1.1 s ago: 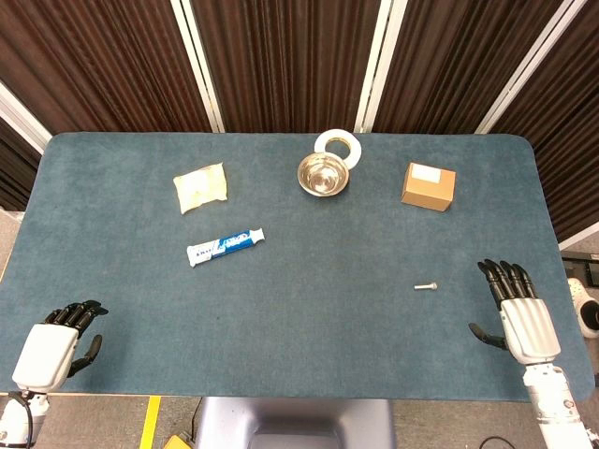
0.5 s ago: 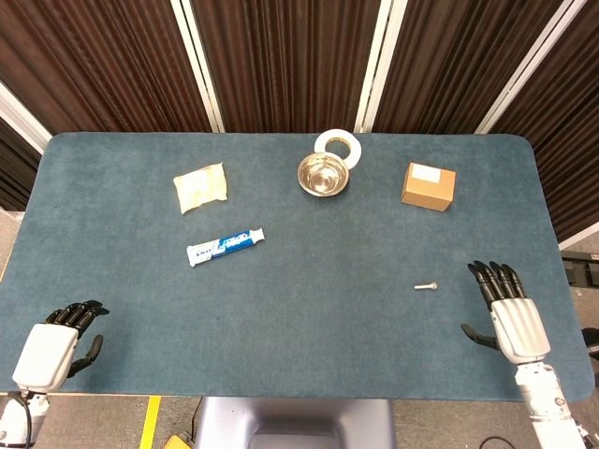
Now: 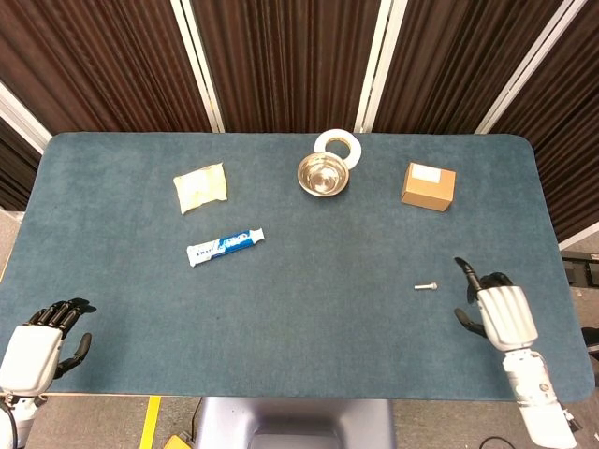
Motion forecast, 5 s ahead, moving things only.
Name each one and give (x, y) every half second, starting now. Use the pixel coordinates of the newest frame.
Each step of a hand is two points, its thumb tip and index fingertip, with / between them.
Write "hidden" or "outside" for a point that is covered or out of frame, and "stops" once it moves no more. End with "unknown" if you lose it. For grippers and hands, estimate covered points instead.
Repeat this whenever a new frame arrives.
right hand: (457, 311)/(457, 259) (430, 311)/(422, 273) (423, 300)/(415, 275) (421, 293)/(413, 271) (419, 291)/(413, 272) (419, 291)/(413, 274) (417, 289)/(413, 276) (418, 288)/(414, 278) (419, 287)/(416, 280) (420, 286)/(417, 280) (425, 286)/(423, 279)

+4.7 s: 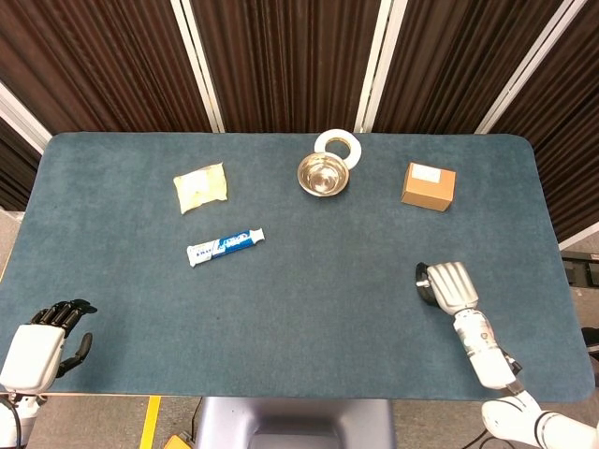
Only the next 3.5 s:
right hand: (420, 286)/(418, 280) (428, 286)/(427, 279) (428, 289)/(427, 282) (425, 289)/(424, 282) (425, 289)/(424, 282) (426, 289)/(424, 272) (438, 295)/(437, 255) (461, 307)/(466, 251)

